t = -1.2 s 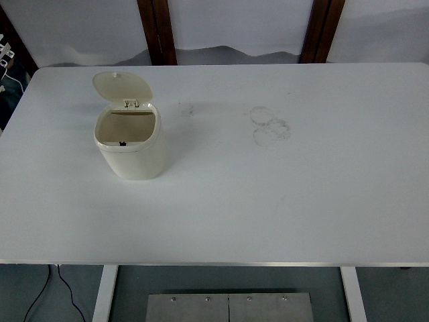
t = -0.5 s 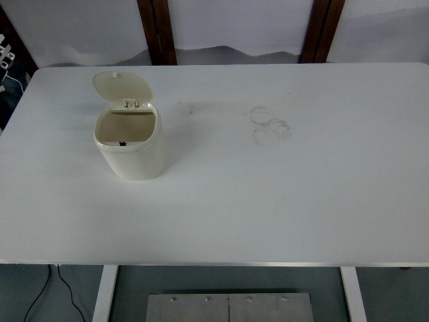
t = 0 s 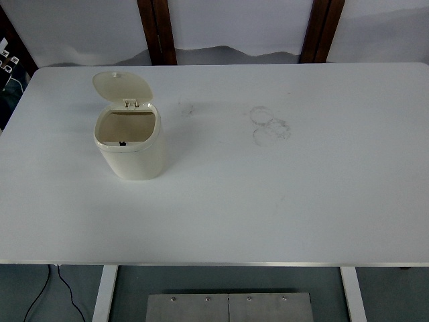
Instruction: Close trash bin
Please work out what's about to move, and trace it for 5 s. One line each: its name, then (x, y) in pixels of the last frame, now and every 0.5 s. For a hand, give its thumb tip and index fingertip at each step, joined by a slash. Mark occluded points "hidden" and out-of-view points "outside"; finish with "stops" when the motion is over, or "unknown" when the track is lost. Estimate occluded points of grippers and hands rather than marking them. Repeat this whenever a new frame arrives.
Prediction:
black and white robot hand: (2, 38)/(3, 32) (4, 40)/(4, 34) (7, 39)/(3, 36) (9, 40)/(4, 37) (18, 40)/(10, 39) (41, 45)/(29, 44) (67, 52)/(52, 42) (83, 56)/(72, 30) (101, 73)/(97, 33) (115, 84)/(117, 43) (128, 106)/(134, 65)

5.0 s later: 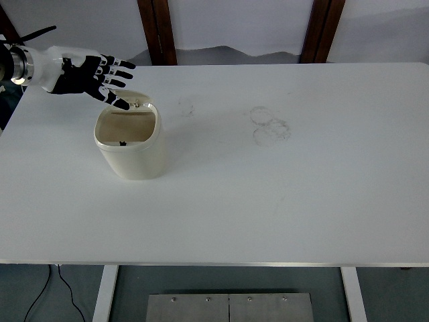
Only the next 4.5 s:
cream trash bin lid: (123, 97) (124, 110) (125, 119) (126, 121) stops
black and white robot hand: (129, 107)/(135, 66) (132, 125)/(142, 84) (133, 138)/(146, 97) (134, 144)/(147, 103) (130, 151)/(143, 111) (130, 146)/(143, 105) (133, 99)/(143, 55) (119, 40)/(123, 9) outside (1, 16)/(3, 9)

